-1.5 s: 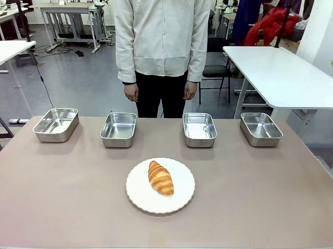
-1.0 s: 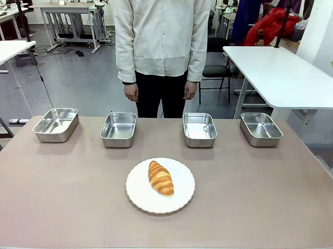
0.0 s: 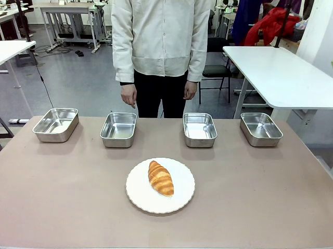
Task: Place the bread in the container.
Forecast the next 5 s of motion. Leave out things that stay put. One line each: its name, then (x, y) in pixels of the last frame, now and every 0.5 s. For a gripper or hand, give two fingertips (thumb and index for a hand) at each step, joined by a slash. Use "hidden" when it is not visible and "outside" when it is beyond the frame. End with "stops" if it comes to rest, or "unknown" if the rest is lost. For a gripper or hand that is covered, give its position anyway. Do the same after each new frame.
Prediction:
hand on the left: (135, 103)/(134, 108) (132, 105)/(130, 110) (130, 106)/(125, 112) (129, 108)/(123, 113) (129, 107)/(123, 113) (128, 108)/(123, 112) (128, 107)/(124, 112) (128, 106)/(124, 113) (129, 106)/(124, 113) outside outside
hand on the right: (185, 96)/(184, 99) (194, 96)/(192, 100) (203, 97)/(201, 100) (208, 99)/(206, 102) (206, 99)/(205, 102) (192, 98)/(190, 101) (187, 98)/(185, 101) stops
robot's left gripper: outside outside outside outside outside (9, 45)/(4, 43) (98, 73)/(76, 74) (139, 124)/(113, 124) (141, 124)/(115, 125) (149, 134)/(122, 137) (166, 155)/(138, 164)

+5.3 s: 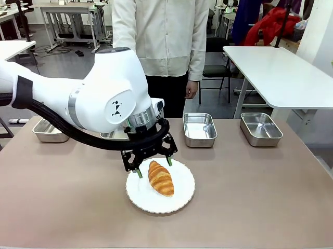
golden croissant: (161, 178) (161, 178) (161, 178) (161, 178) (161, 178) (162, 178) (162, 177) (162, 172) (134, 125) (126, 122) (118, 118)
robot's left gripper: (170, 165)/(142, 176) (168, 167)/(141, 176) (170, 174)/(143, 182) (173, 175)/(147, 183) (173, 178)/(148, 185) (170, 181)/(151, 186) (167, 181)/(154, 185) (167, 175)/(154, 179) (149, 135)/(135, 137) (124, 118)/(112, 119) (125, 121)/(114, 122)

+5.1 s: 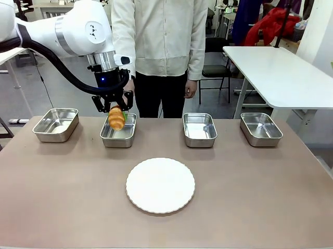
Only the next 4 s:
golden croissant: (117, 118) (115, 121) (114, 123) (115, 126) (117, 129) (118, 131) stops
robot's left gripper: (125, 121)/(114, 122) (126, 126)/(115, 127) (122, 127)/(112, 127) (123, 125)/(110, 125) (127, 121)/(108, 121) (127, 122)/(108, 122) (126, 119)/(107, 119) (113, 114)/(91, 112) (93, 131)/(68, 127)

